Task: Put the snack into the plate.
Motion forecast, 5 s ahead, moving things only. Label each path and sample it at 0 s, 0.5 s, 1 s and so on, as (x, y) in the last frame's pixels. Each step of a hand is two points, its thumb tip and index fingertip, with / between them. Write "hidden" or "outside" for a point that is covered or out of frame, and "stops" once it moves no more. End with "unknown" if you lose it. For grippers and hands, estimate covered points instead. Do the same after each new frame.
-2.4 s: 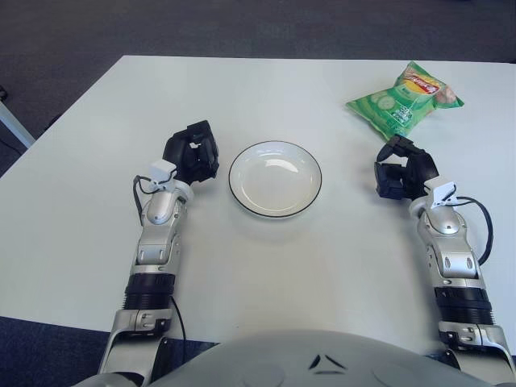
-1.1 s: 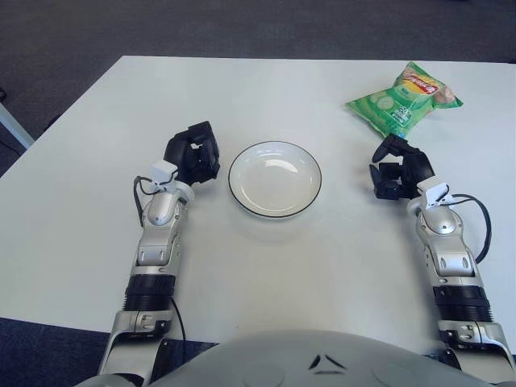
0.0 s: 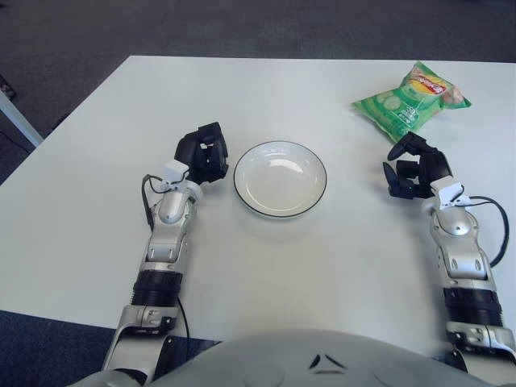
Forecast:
right robot hand: (385, 164)/(389, 158) (393, 149)/(402, 136) (404, 139)/(413, 120) (417, 135)/(424, 112) (425, 137)/(425, 104) (432, 140)/(424, 97) (439, 145)/(422, 94) (440, 147)/(418, 90) (435, 143)/(414, 87) (432, 139)/(413, 83) (430, 136)/(412, 80)

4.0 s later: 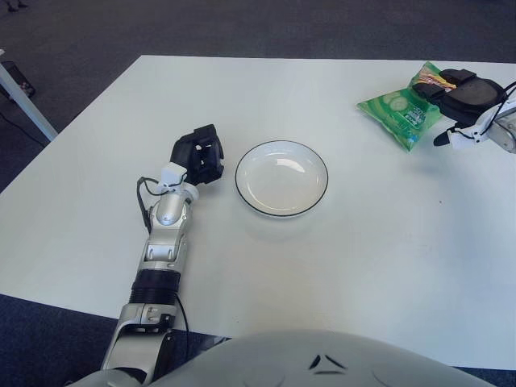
green bag of chips: (418, 104) (418, 104) (418, 104) (418, 104) (417, 105) (416, 105) (414, 105) (402, 110) (387, 120) (380, 131) (377, 140)
right robot hand: (435, 143)/(414, 87) (432, 139)/(413, 83) (430, 136)/(412, 80) (426, 135)/(411, 80) (415, 137)/(404, 84) (408, 140)/(399, 90) (402, 142)/(396, 97) (395, 145)/(386, 103) (388, 147)/(372, 107) (383, 148)/(366, 110) (381, 148)/(364, 111)

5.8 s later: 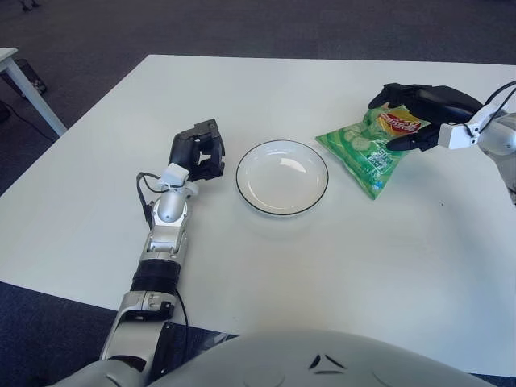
green bag of chips: (377, 140) (377, 140) (377, 140) (376, 141) (376, 141) (373, 136) (375, 129) (378, 129) (376, 132) (368, 118) (350, 112)
left robot hand: (223, 163)/(223, 154) (224, 163)/(224, 154) (225, 163)/(225, 154) (225, 163)/(226, 154) (226, 163)/(227, 155) (232, 157)/(234, 152) (239, 152)/(237, 149) (242, 154)/(238, 153) (242, 160)/(236, 159) (242, 161)/(236, 160) (240, 157)/(233, 157)
right robot hand: (387, 146)/(369, 106) (402, 156)/(368, 114) (416, 166)/(367, 122) (425, 173)/(365, 129) (424, 177)/(362, 134) (402, 171)/(355, 124) (388, 159)/(359, 118) (389, 152)/(369, 121) (392, 150)/(371, 122) (390, 136)/(368, 101) (375, 129)/(348, 89)

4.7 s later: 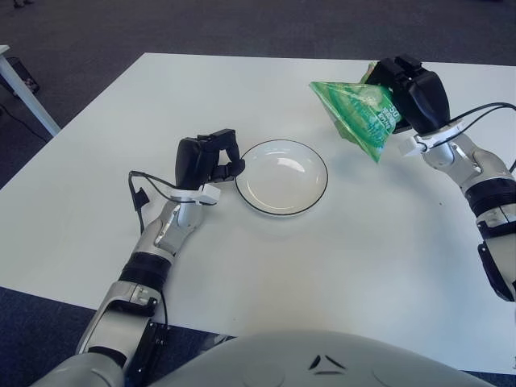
green bag of chips: (365, 107) (339, 114) (320, 117) (300, 130) (291, 141) (290, 148) (291, 157) (292, 166) (294, 169) (296, 168) (298, 167)
left robot hand: (243, 161)/(236, 160) (238, 154)/(231, 155) (231, 151)/(224, 154) (227, 151)/(221, 155) (225, 151)/(221, 155) (225, 148)/(222, 154) (226, 149)/(222, 154) (226, 150)/(223, 155) stops
right robot hand: (389, 127)/(367, 87) (365, 131)/(336, 91) (350, 131)/(315, 95) (332, 139)/(291, 109) (324, 147)/(279, 121) (323, 153)/(277, 128) (326, 167)/(276, 138) (329, 180)/(275, 148) (335, 185)/(273, 154) (346, 179)/(276, 142) (358, 172)/(281, 129)

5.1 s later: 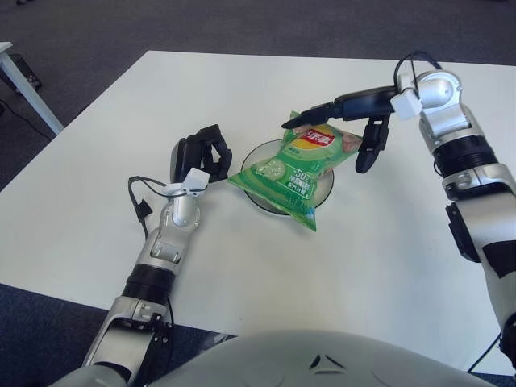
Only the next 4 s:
left robot hand: (230, 152)/(227, 156) (230, 152)/(227, 156) (231, 152)/(227, 156) (228, 151)/(224, 156) (226, 150)/(222, 155) (220, 153)/(217, 154) (210, 161)/(208, 153) (207, 157)/(204, 149) (211, 157)/(208, 148)
right robot hand: (360, 170)/(283, 126) (373, 152)/(299, 93) (384, 130)/(322, 69) (381, 132)/(349, 87) (378, 134)/(376, 105) (380, 141)/(396, 122) (387, 157)/(405, 137) (405, 140)/(414, 129) (390, 141)/(396, 134)

